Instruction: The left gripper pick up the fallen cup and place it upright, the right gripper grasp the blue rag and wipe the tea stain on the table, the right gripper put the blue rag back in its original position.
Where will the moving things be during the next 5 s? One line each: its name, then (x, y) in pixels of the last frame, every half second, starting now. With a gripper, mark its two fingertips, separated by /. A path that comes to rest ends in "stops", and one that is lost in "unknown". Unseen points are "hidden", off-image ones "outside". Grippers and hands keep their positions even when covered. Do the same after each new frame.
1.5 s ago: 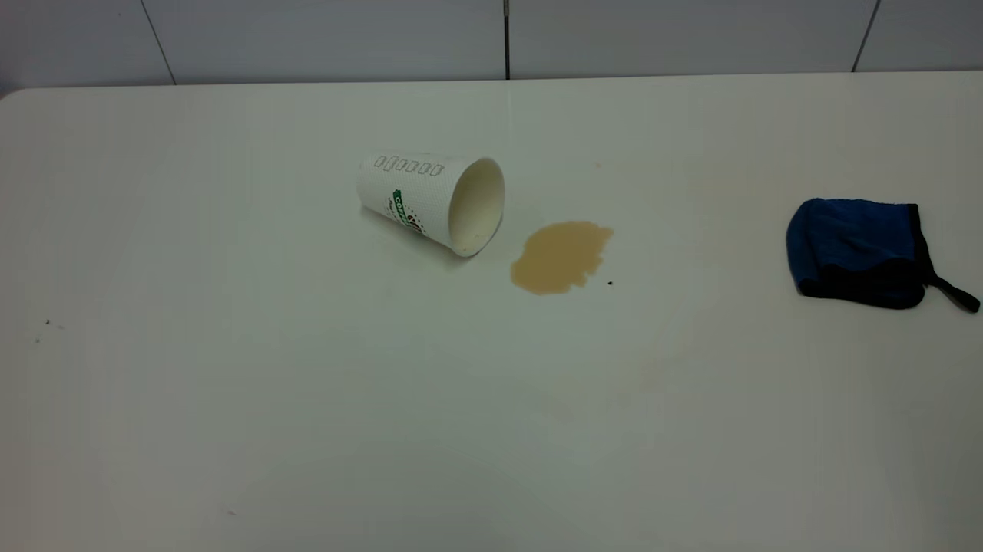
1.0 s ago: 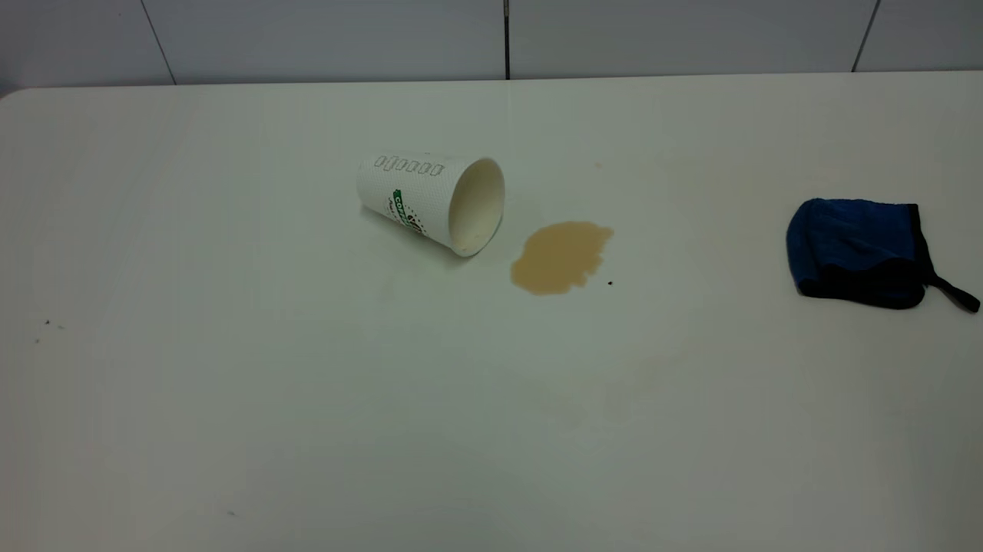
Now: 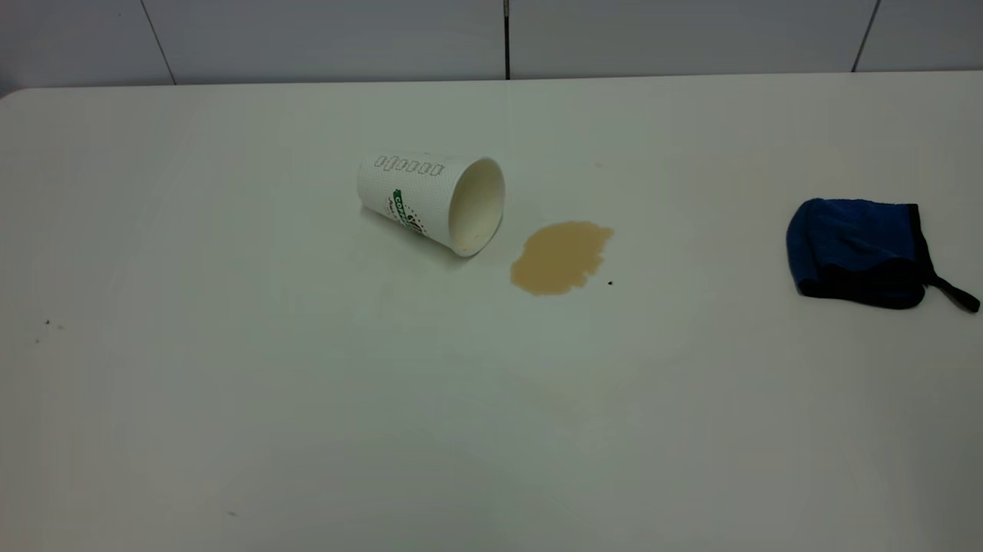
robot's left gripper: outside outside outside outside outside (183, 64)/(257, 86) (364, 124)/(413, 156) (441, 170)/(463, 186) (447, 156)/(478, 183) (436, 148)/(484, 197) (420, 147)/(458, 194)

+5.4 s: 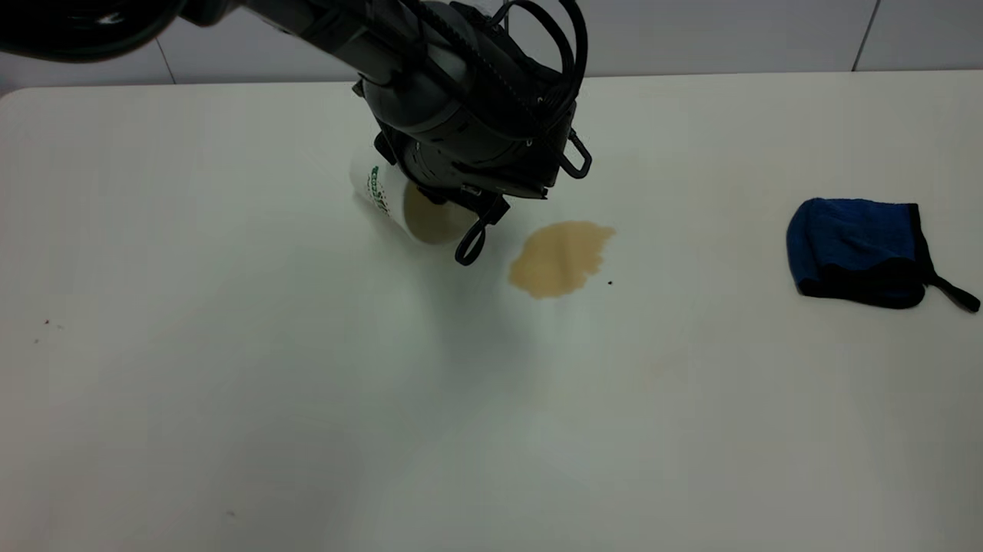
white paper cup with green logo: (412, 192) (384, 112) (360, 66) (360, 109) (376, 150) stops
robot's left gripper: (401, 144)/(421, 165) (366, 28)/(366, 29) (319, 28)/(321, 28) (320, 77)/(323, 76) (338, 107)/(349, 105) (310, 96)/(365, 88) outside outside outside outside outside

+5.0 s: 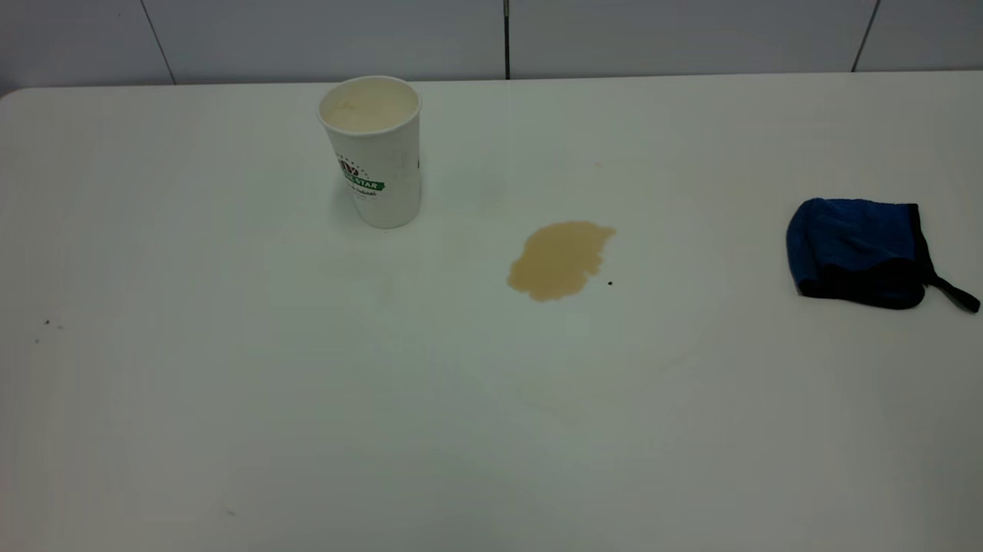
blue rag with black trim: (862, 253) (862, 253) (862, 253) (862, 253) (862, 253) (862, 253) (862, 253) (862, 253) (861, 253) (858, 253) (770, 267)
robot's right gripper: outside outside outside outside outside outside (905, 109)/outside (836, 188)/(918, 187) (838, 231)/(911, 230) (846, 254)/(890, 255) (810, 256)/(816, 257)

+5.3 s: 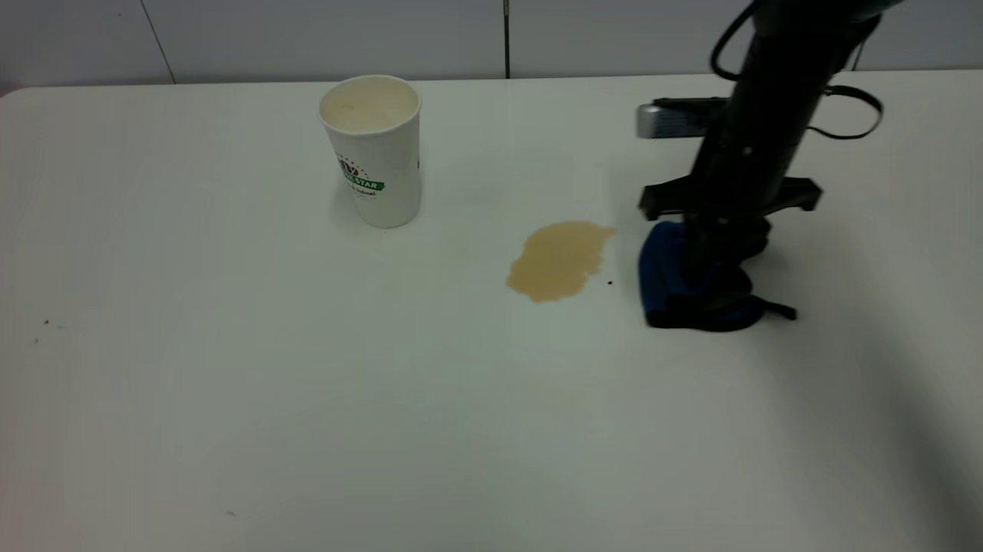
blue rag with black trim: (700, 279) (555, 294) (559, 249) (676, 231) (573, 261) (616, 216) (756, 194) (848, 203) stops
robot's right gripper: (697, 274)/(703, 273) (530, 285)/(536, 283) (549, 238)/(554, 237) (689, 227)/(695, 227) (539, 265)/(545, 264) (580, 199)/(586, 198) (824, 187)/(830, 188) (851, 180)/(872, 181) (869, 111)/(940, 110) outside outside

